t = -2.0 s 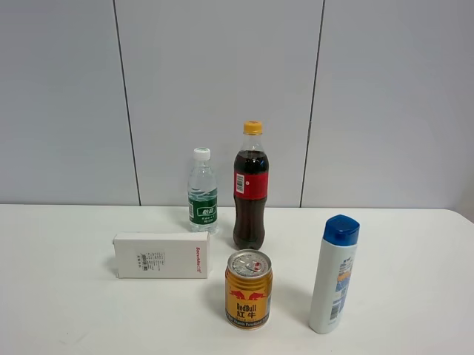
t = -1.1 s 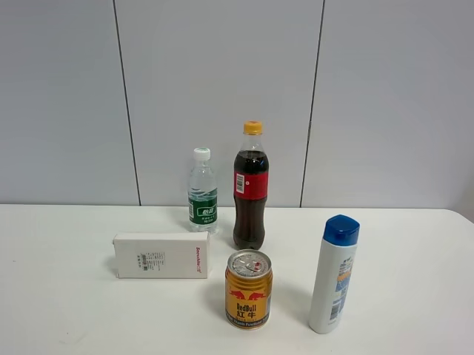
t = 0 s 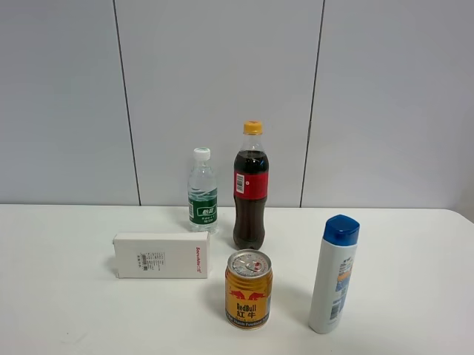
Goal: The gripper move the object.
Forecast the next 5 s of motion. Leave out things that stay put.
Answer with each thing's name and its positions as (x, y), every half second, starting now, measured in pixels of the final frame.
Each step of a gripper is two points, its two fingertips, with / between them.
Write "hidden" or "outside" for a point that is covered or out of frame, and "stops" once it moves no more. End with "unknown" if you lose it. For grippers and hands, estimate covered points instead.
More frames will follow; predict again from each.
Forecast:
white cardboard box with red lettering: (161, 255) (161, 255) (161, 255) (161, 255) (161, 255) (161, 255) (161, 255) (161, 255) (161, 255) (163, 257) (171, 170)
black two-finger gripper: outside outside (244, 24)/(291, 5) (183, 118)/(224, 94) (155, 179)/(192, 152) (153, 213)/(186, 186) (152, 247)/(180, 220) (151, 261)/(177, 234) (149, 267)/(175, 241) (156, 269)/(170, 254) (166, 179)/(176, 170)

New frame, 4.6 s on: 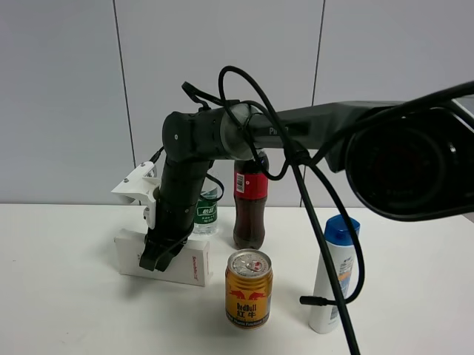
white cardboard box with red lettering: (163, 257) (183, 118) (240, 29) (319, 87) (399, 145) (407, 183) (367, 208) (334, 230) (330, 237) stops
black two-finger gripper: (159, 269)/(168, 259) (175, 125)/(186, 116) (225, 34)/(238, 25) (303, 91)/(316, 83) (381, 149)/(394, 140) (390, 186)/(403, 178) (354, 210)/(367, 203) (323, 232)/(336, 226) (317, 241)/(334, 234) (314, 242)/(340, 233) (321, 210)/(356, 199)

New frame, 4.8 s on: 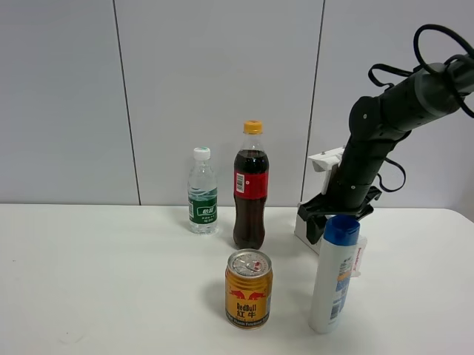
black two-finger gripper: (312, 243)/(346, 233) (335, 159)/(371, 149) (416, 106)/(435, 98) (466, 78)/(473, 72) outside outside outside outside outside outside outside

